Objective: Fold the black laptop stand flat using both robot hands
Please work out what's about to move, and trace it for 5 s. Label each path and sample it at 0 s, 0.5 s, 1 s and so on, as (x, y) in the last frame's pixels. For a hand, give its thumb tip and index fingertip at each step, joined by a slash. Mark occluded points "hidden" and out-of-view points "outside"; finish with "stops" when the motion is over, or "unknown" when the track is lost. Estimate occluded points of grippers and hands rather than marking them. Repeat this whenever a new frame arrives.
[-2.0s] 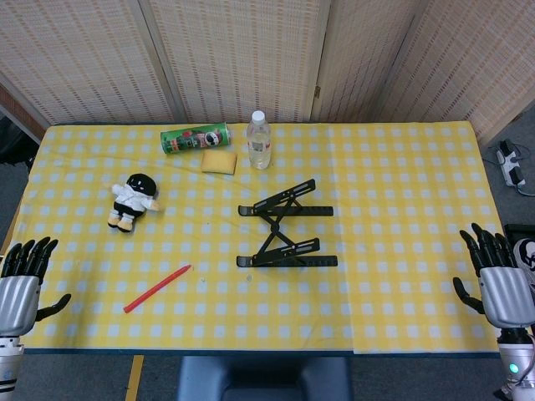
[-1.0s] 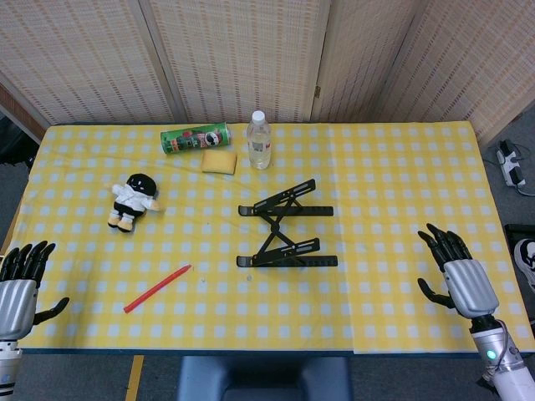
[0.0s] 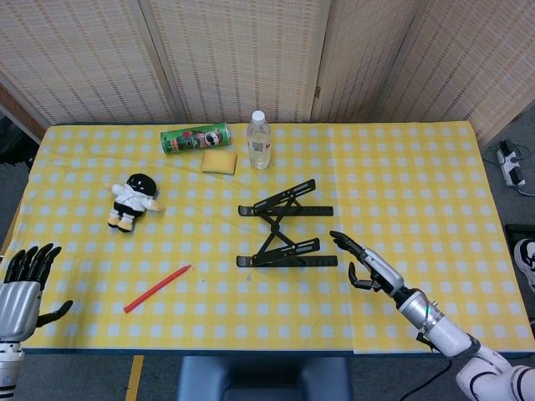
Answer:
black laptop stand: (285, 228) (284, 231) (283, 237) (281, 239) (281, 239) (278, 239) stops
left robot hand: (72, 302)/(60, 248) (70, 303)/(60, 251) (67, 304)/(58, 252) (69, 303)/(59, 252) (70, 302)/(62, 251) (70, 302)/(62, 251) (69, 303)/(59, 253) (70, 302)/(62, 251) (76, 302)/(70, 251) stops
right robot hand: (351, 263)/(334, 240) (317, 264)/(297, 238) (283, 262)/(258, 239) (264, 254)/(242, 231) (253, 246)/(232, 224) (232, 244)/(212, 222) (219, 236)/(201, 216) (245, 235)/(222, 211) (286, 270)/(263, 233) (298, 279)/(274, 255) (295, 282)/(271, 264)

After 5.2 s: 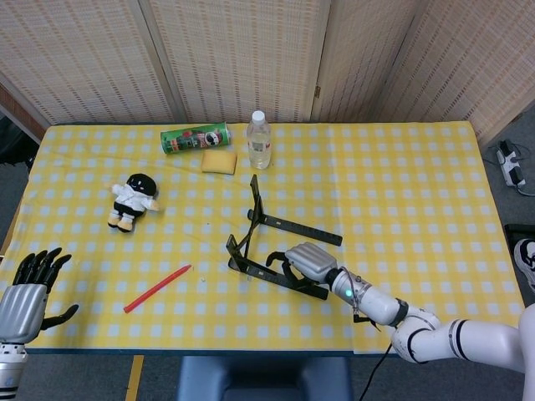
black laptop stand: (276, 243) (276, 243) (276, 243) (273, 244) (271, 245) (271, 245) (271, 245) (269, 246) (262, 256) (249, 280) (241, 295)
left robot hand: (78, 306)/(70, 256) (76, 307)/(69, 257) (73, 308)/(65, 258) (70, 309)/(62, 260) (77, 305)/(69, 256) (85, 300)/(80, 251) (86, 300)/(80, 251) (82, 302)/(76, 253) (81, 301)/(74, 251) (89, 295)/(85, 246) (105, 294)/(106, 244)
right robot hand: (292, 283)/(267, 265) (290, 283)/(267, 266) (272, 283)/(251, 273) (254, 279)/(236, 271) (281, 259)/(264, 239) (300, 241)/(287, 204) (292, 223)/(277, 190) (276, 209)/(257, 189) (252, 223)/(234, 208) (227, 259)/(204, 247) (215, 285)/(186, 275)

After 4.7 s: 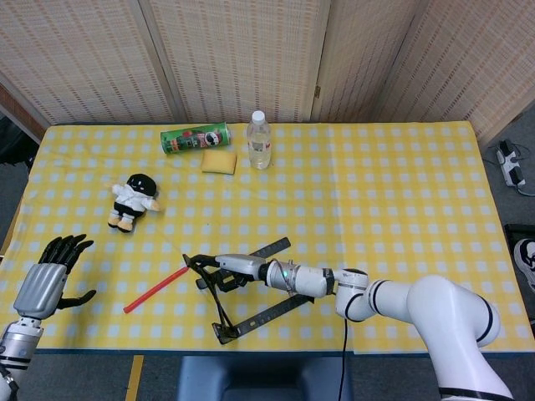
black laptop stand: (243, 290) (240, 299) (240, 299) (240, 299) (241, 299) (241, 299) (240, 299) (241, 298) (241, 298) (248, 298) (252, 298)
left robot hand: (94, 292)/(93, 242) (113, 295)/(115, 245) (156, 307)/(169, 265) (197, 304)/(213, 284) (199, 301)/(210, 287) (199, 301)/(206, 290) (199, 301)/(204, 291) (198, 299)/(206, 287) (197, 297)/(212, 268) (200, 290)/(219, 254) (191, 271)/(204, 234)
right robot hand: (217, 276)/(191, 263) (214, 292)/(182, 283) (257, 254)/(223, 238) (287, 246)/(254, 229) (291, 246)/(259, 229) (294, 245)/(262, 229) (295, 245)/(263, 229) (295, 246)/(264, 231) (294, 250)/(262, 234) (301, 248)/(268, 228) (303, 263)/(274, 235)

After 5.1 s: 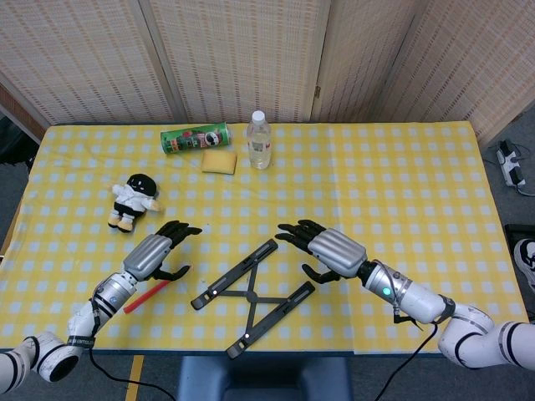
black laptop stand: (252, 298) (252, 298) (252, 298) (252, 298) (244, 294) (232, 286) stops
left robot hand: (189, 267)/(201, 231) (180, 269)/(192, 233) (180, 270)/(192, 234) (180, 271)/(193, 235) (179, 271)/(191, 235) (179, 272)/(193, 237) (190, 268)/(211, 236) (200, 257)/(230, 224) (206, 261)/(237, 227) stops
right robot hand: (303, 266)/(275, 236) (301, 293)/(273, 263) (303, 295)/(276, 268) (306, 299)/(273, 268) (297, 288)/(262, 256) (280, 265)/(247, 233) (280, 263)/(243, 226) (283, 287)/(243, 254) (269, 290)/(232, 262) (260, 302)/(242, 286) (256, 307)/(241, 293)

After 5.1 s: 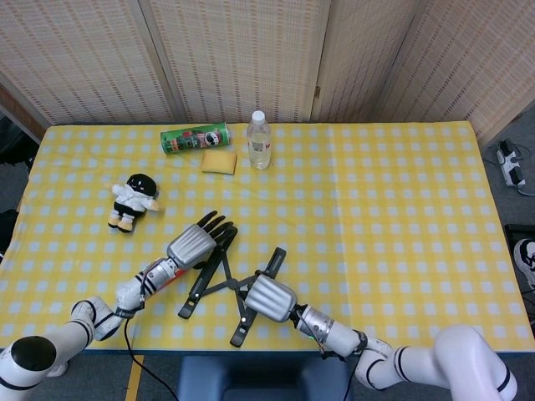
left robot hand: (206, 265)/(237, 230) (207, 267)/(239, 231) (214, 272)/(246, 237) (216, 272)/(246, 235) (196, 257)/(217, 211) (185, 256)/(201, 208) (180, 255)/(195, 208) (179, 255)/(194, 207) (169, 251)/(180, 202) (131, 251)/(131, 200) (91, 274)/(82, 221)
right robot hand: (255, 307)/(240, 293) (252, 306)/(235, 292) (248, 304)/(229, 287) (248, 304)/(229, 287) (245, 311)/(217, 296) (244, 309)/(206, 297) (241, 308)/(208, 296) (239, 307)/(211, 292) (258, 290)/(229, 270) (328, 263)/(309, 229) (414, 266)/(409, 219)

